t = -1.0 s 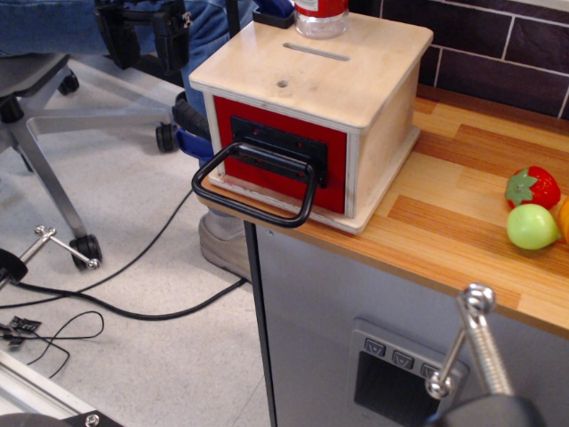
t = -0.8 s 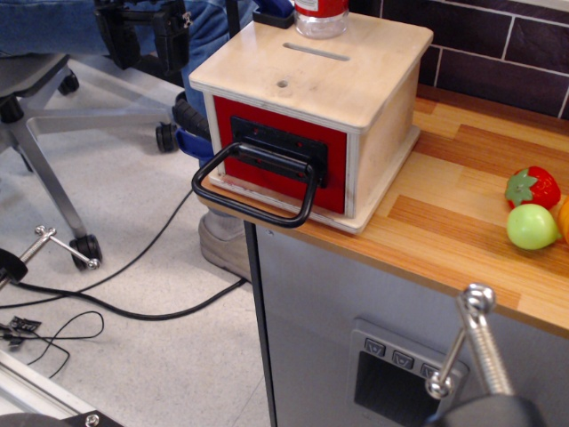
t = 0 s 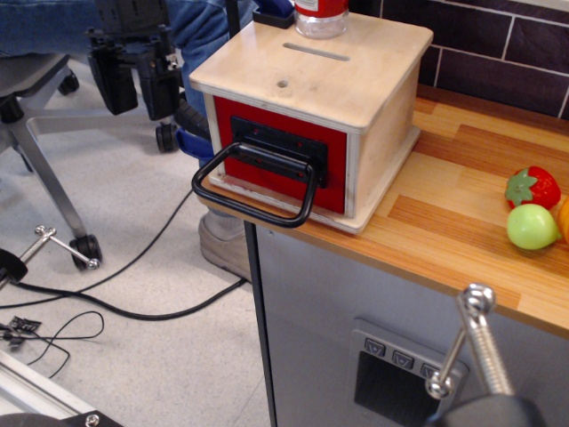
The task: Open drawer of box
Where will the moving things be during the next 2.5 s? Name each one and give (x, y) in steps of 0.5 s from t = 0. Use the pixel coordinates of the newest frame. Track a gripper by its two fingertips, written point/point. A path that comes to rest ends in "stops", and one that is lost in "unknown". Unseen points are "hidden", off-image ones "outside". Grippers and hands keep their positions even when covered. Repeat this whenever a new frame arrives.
red-fronted wooden drawer with black handle: (298, 135) (298, 135) (298, 135) (295, 139) (280, 156) (267, 171)
black robot gripper: (124, 111)/(162, 117) (156, 138)/(197, 149) (223, 179)/(270, 199) (234, 197)/(280, 223) (214, 223)/(261, 246) (196, 239)/(245, 263)

